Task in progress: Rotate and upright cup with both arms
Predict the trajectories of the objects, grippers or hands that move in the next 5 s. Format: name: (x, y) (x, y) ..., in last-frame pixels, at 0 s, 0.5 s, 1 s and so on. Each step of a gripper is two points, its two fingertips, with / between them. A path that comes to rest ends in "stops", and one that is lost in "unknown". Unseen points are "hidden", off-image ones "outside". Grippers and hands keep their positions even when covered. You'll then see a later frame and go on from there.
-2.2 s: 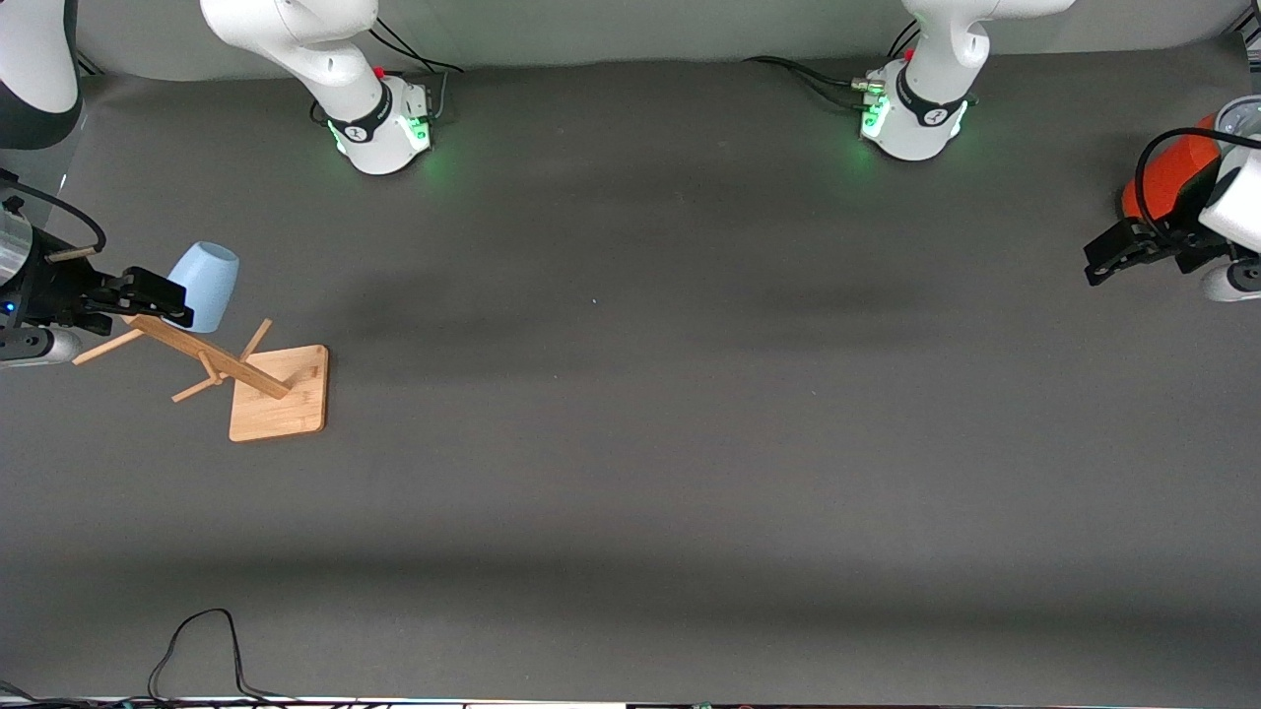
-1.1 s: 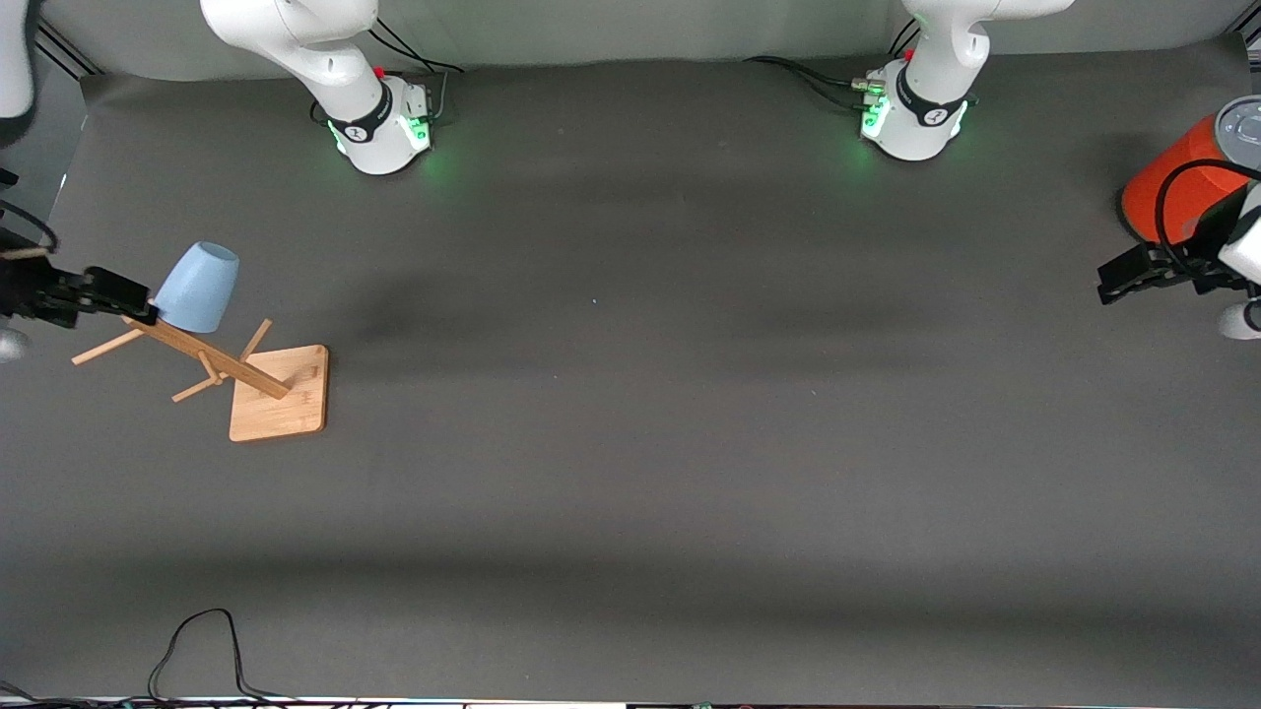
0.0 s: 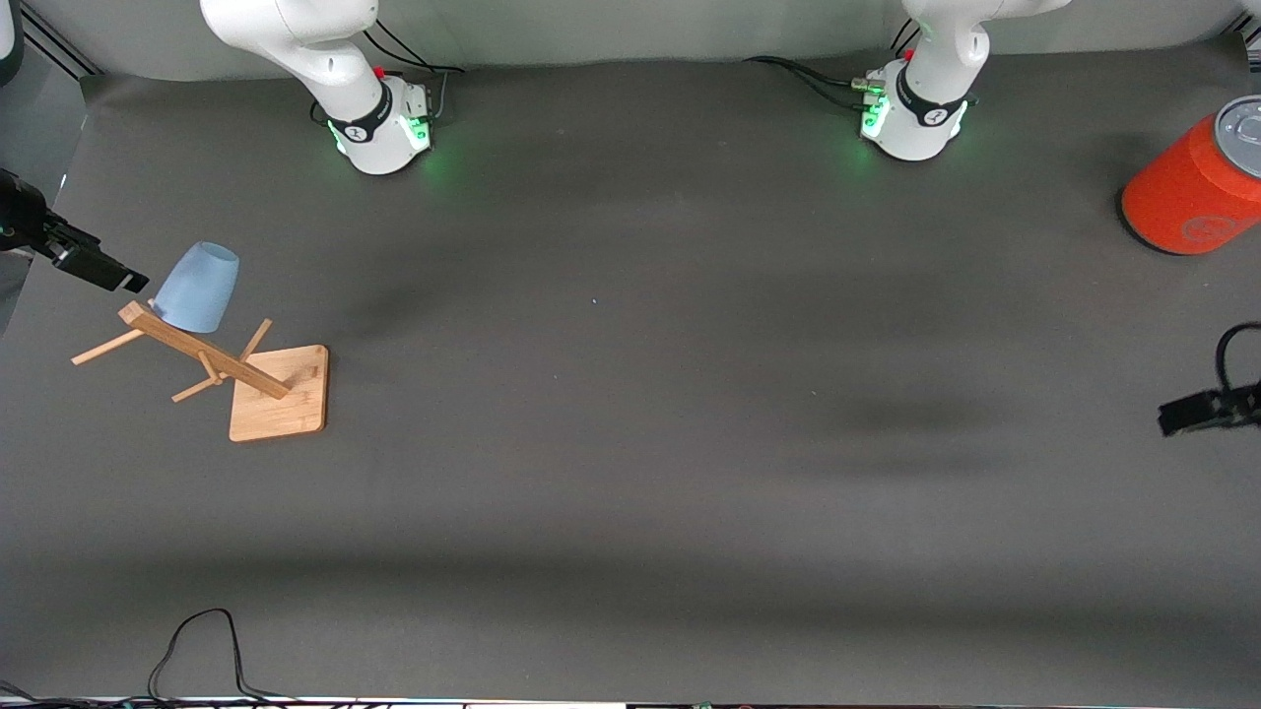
light blue cup: (199, 286) (199, 286) (199, 286) (197, 284) (196, 282) (198, 259) (251, 217) (393, 211) (566, 252) (660, 302) (686, 314)
robot's left gripper: (1167, 424)/(1259, 415) (1151, 449)/(1241, 442) (1144, 451)/(1231, 443) (1143, 451)/(1230, 443) (1143, 451)/(1230, 443) (1142, 451)/(1228, 443) (1149, 450)/(1233, 442) (1146, 451)/(1227, 442) (1161, 451)/(1237, 440) stops
robot's right gripper: (96, 249)/(142, 285) (141, 258)/(181, 296) (178, 276)/(215, 311) (188, 282)/(220, 312) (188, 282)/(219, 312) (186, 262)/(220, 293) (228, 210)/(260, 245) (385, 177)/(408, 222) (562, 240)/(573, 290) (653, 286)/(655, 331) (675, 301)/(674, 340)

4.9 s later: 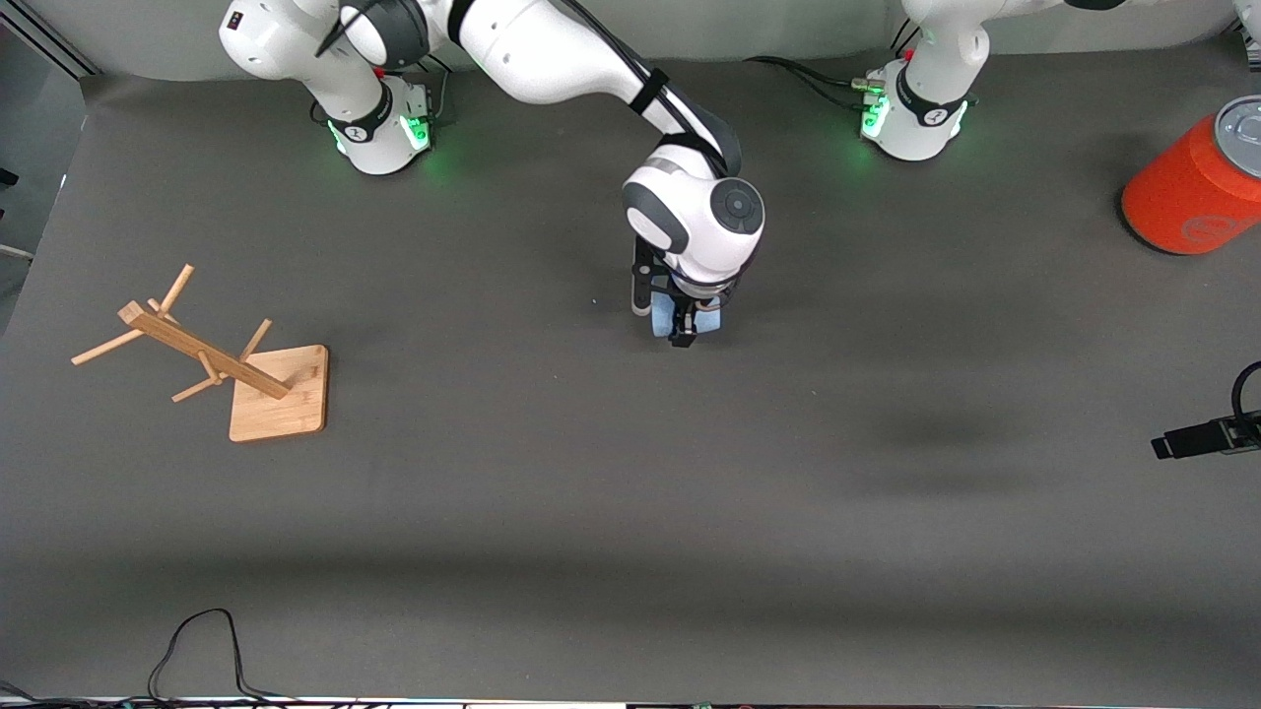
light blue cup: (686, 313) (693, 318) (697, 320) (697, 321) (697, 319) (697, 314) (698, 307) (699, 299) (698, 291) stops
robot's left gripper: (1159, 450)/(1234, 438) (1159, 450)/(1234, 438) (1161, 450)/(1236, 438) (1161, 450)/(1236, 438) (1155, 449)/(1230, 438) (1081, 451)/(1154, 440) (893, 431)/(970, 417) (682, 351)/(748, 345) (637, 292)/(684, 301) (652, 275)/(685, 291) (664, 280)/(686, 294)
robot's right gripper: (674, 299)/(673, 339) (678, 306)/(677, 344) (682, 302)/(681, 347) (686, 298)/(685, 344) (661, 238)/(664, 293) (513, 218)/(535, 285) (314, 240)/(362, 298) (168, 270)/(229, 302) (96, 316)/(165, 323) (105, 322)/(174, 327) (104, 325)/(175, 329)

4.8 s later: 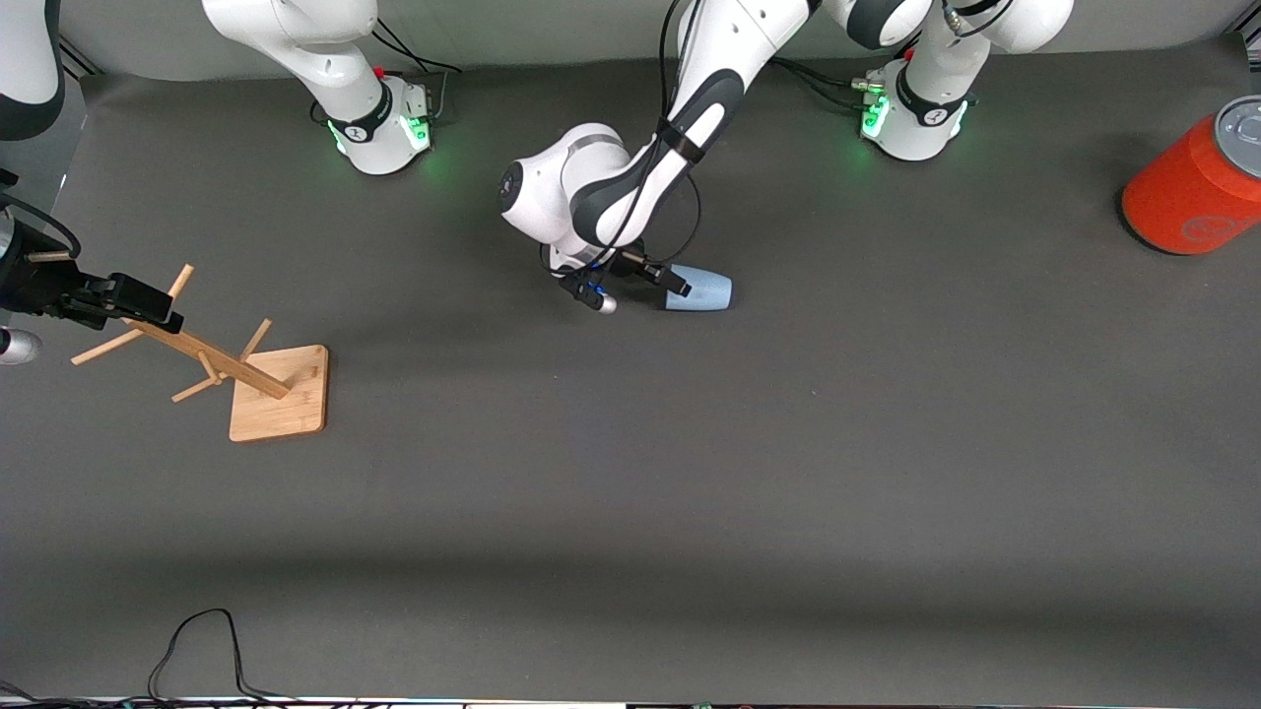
light blue cup: (697, 289) (696, 280) hidden hidden hidden hidden (741, 368) (718, 391) (709, 403) (704, 392) (703, 388)
robot's left gripper: (658, 274)/(686, 291) (678, 292)/(684, 296) (693, 308)/(696, 309) (752, 316)/(757, 317) (859, 292)/(866, 292) (839, 320)/(845, 319) (760, 371)/(765, 370) (737, 392)/(741, 391) (727, 402)/(731, 401) (709, 413)/(744, 399) (744, 393)/(805, 365)

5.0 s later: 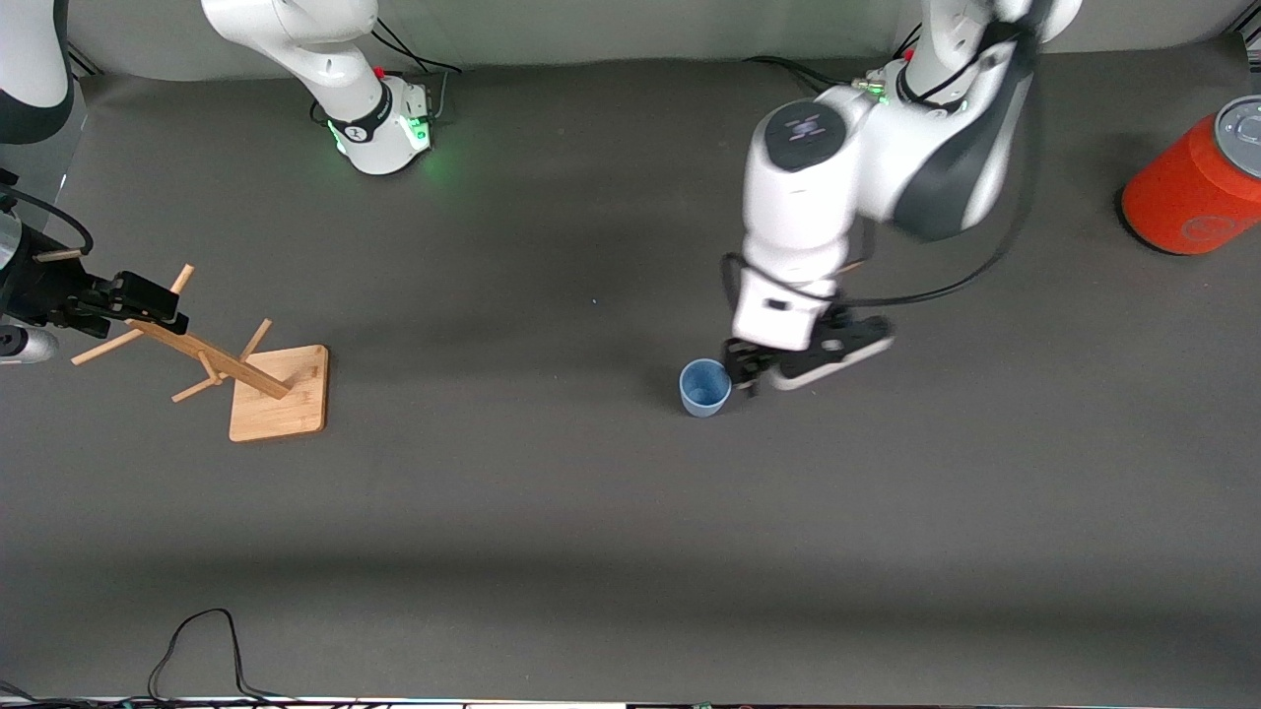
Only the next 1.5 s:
robot's left gripper: (756, 389)/(818, 362) (961, 358)/(1034, 333) (1058, 301)/(1133, 281) (1111, 275)/(1192, 262)

